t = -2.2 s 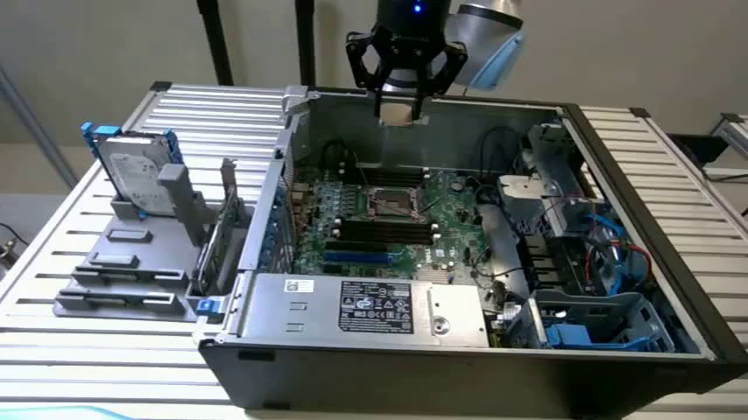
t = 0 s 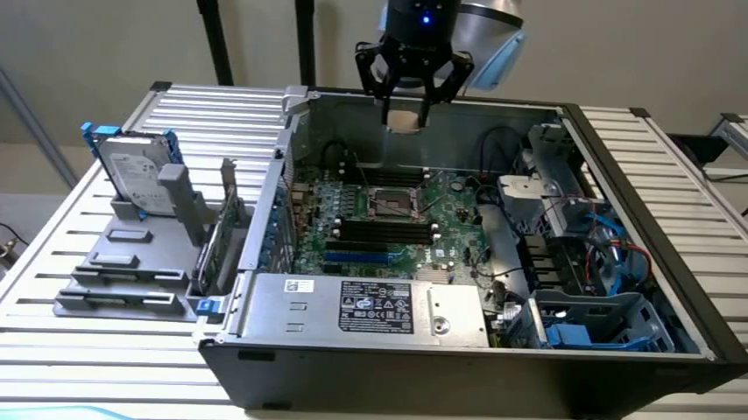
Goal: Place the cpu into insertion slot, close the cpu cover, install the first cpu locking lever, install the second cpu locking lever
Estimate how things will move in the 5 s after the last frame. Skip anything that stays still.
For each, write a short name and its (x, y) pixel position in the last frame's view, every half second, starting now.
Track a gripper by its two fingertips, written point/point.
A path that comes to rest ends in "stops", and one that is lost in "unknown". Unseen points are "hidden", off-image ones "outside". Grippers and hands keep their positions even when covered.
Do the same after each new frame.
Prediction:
gripper: (417, 124)/(385, 121) (421, 129)/(389, 126) (421, 130)/(390, 127) (421, 131)/(390, 127) (422, 132)/(391, 126) (423, 133)/(392, 126) stops

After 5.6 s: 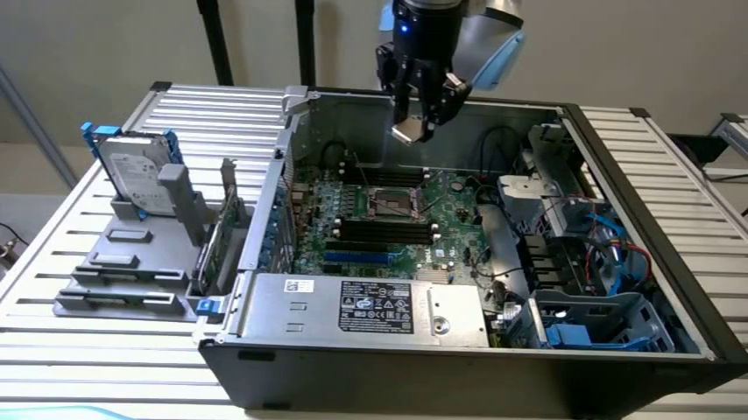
silver square CPU: (409, 129) (409, 131) (409, 132) (409, 134) (409, 136) (409, 139) (409, 142) (408, 144) (408, 147) (407, 151) (407, 156)
gripper: (423, 140)/(400, 125) (423, 141)/(402, 126) (422, 143)/(403, 127) (421, 145)/(404, 128) (420, 148)/(405, 130) (418, 150)/(406, 132) (415, 153)/(406, 134) (413, 156)/(407, 137) (411, 160)/(407, 141) (409, 164)/(406, 145) (408, 170)/(406, 151)

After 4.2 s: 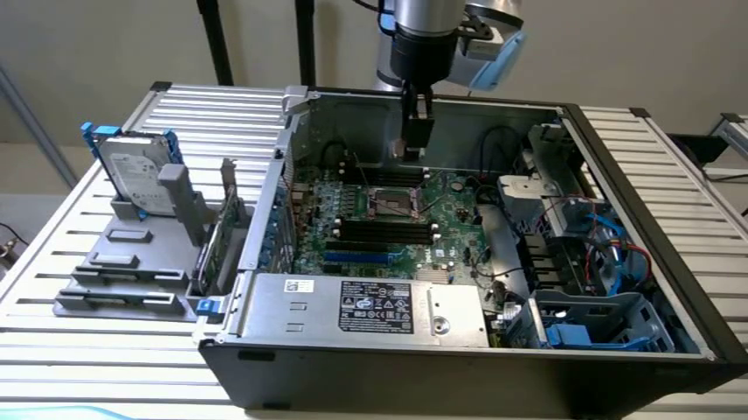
silver square CPU: (408, 148) (407, 153) (406, 159) (404, 165) (403, 169) (402, 173) (400, 178) (399, 182) (398, 186) stops
gripper: (410, 161)/(407, 142) (408, 166)/(406, 147) (408, 172)/(405, 153) (406, 178)/(403, 158) (403, 183)/(401, 163) (402, 187)/(400, 168) (400, 192)/(398, 172) (399, 197)/(397, 177) (398, 201)/(397, 181) (397, 205)/(396, 186) (396, 210)/(395, 190)

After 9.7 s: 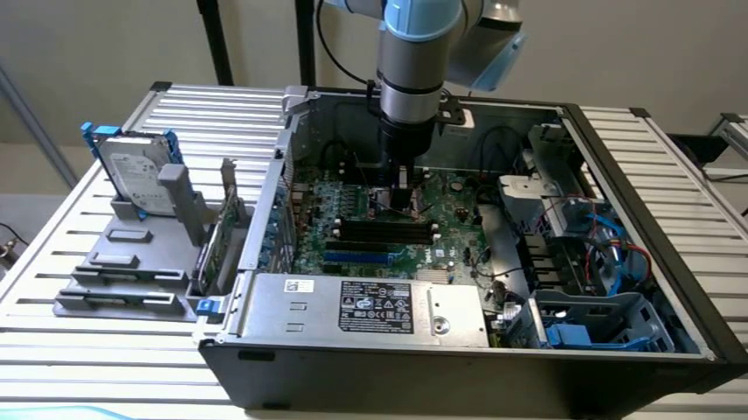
gripper: (394, 218)/(393, 198) (393, 218)/(393, 198) (393, 218)/(393, 198) (393, 218)/(393, 198) (393, 218)/(393, 198) (393, 218)/(393, 198) (394, 219)/(393, 196) (394, 218)/(393, 195) (394, 212)/(393, 189) (388, 206)/(388, 190) (375, 200)/(375, 191)

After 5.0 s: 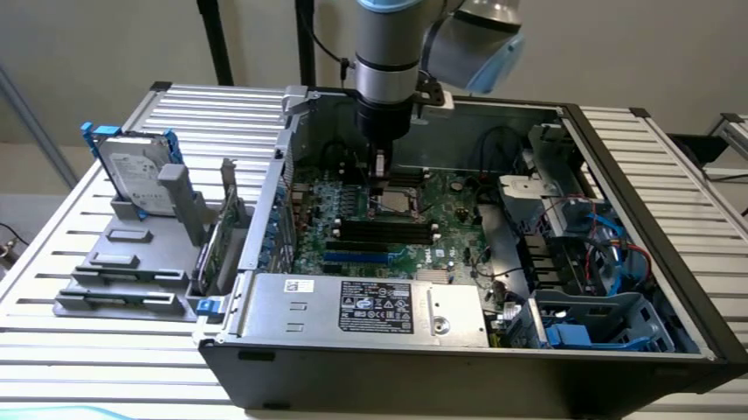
gripper: (375, 200)/(375, 191) (366, 194)/(366, 194) (366, 194)/(366, 194) (366, 194)/(366, 194) (366, 194)/(366, 194) (375, 195)/(375, 195) (389, 194)/(389, 194) (404, 190)/(404, 190) (421, 184)/(421, 184) (436, 180)/(436, 180) (451, 180)/(451, 179)

